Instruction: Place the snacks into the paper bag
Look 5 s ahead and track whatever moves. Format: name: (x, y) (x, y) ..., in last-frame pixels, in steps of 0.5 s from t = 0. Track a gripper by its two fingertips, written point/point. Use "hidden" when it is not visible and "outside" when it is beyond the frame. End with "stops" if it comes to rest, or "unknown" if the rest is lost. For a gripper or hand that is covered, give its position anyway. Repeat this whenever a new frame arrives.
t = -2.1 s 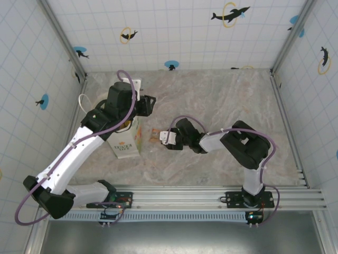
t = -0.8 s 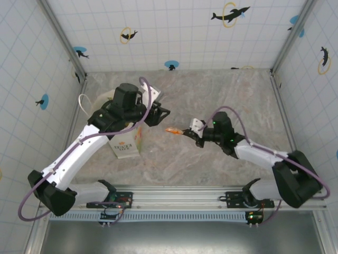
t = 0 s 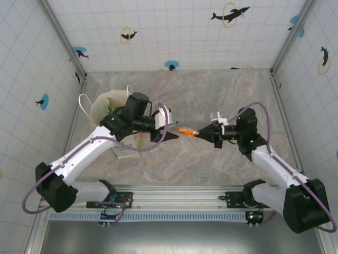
small orange snack packet: (188, 131) (188, 132) (188, 132) (188, 130) (179, 112) (156, 90) (124, 78) (110, 81) hidden hidden hidden
robot's left gripper: (177, 124)/(178, 137) (183, 132)/(183, 141) (186, 128)/(186, 137) (186, 128)/(186, 131) (177, 115)/(178, 116) (156, 89)/(157, 90) (114, 80)/(116, 80) (114, 94)/(115, 94) (113, 95)/(123, 93) (86, 83)/(99, 78) (66, 91)/(79, 83)
robot's right gripper: (194, 134)/(194, 134) (194, 134)/(194, 134) (194, 134)/(194, 134) (194, 131)/(194, 130) (196, 127)/(199, 118) (190, 129)/(194, 121) (183, 136)/(187, 127) (179, 133)/(183, 125) (174, 133)/(178, 125) (156, 114)/(160, 109) (140, 97)/(143, 96)

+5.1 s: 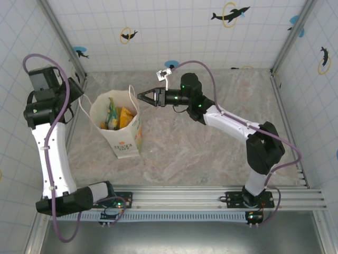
white paper bag: (119, 123) (119, 123) (119, 123) (119, 123) (119, 123) (133, 116) (152, 111) (183, 111) (187, 112) stops
green snack bag: (112, 115) (112, 115) (112, 115) (112, 115) (112, 115) (126, 109) (146, 103) (176, 104) (180, 104) stops
yellow snack bag: (126, 118) (126, 118) (126, 118) (126, 118) (126, 118) (138, 112) (157, 106) (189, 108) (193, 109) stops
robot's left gripper: (65, 93)/(77, 84) (81, 96)/(88, 91) (85, 94)/(85, 94) (85, 94)/(85, 94) (86, 95)/(86, 95) (95, 88)/(95, 88) (132, 80)/(132, 80) (165, 82)/(165, 82) (166, 80)/(166, 80) (160, 80)/(167, 80) (132, 84)/(149, 80)
robot's right gripper: (138, 96)/(142, 95) (136, 96)/(139, 96) (135, 97)/(138, 96) (129, 94)/(132, 95) (125, 91)/(125, 91) (137, 82)/(137, 82) (162, 75)/(162, 75) (195, 76)/(195, 76) (199, 81)/(199, 81) (206, 80)/(210, 81) (220, 82)/(225, 84)

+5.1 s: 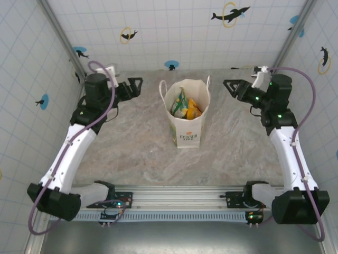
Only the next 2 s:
robot's left gripper: (125, 84)/(142, 80) (100, 119)/(119, 113) (98, 138)/(116, 133) (97, 130)/(115, 125) (93, 133)/(111, 128)
robot's right gripper: (224, 82)/(230, 84) (229, 116)/(245, 120) (232, 136)/(249, 138) (230, 130)/(247, 131) (232, 130)/(250, 131)

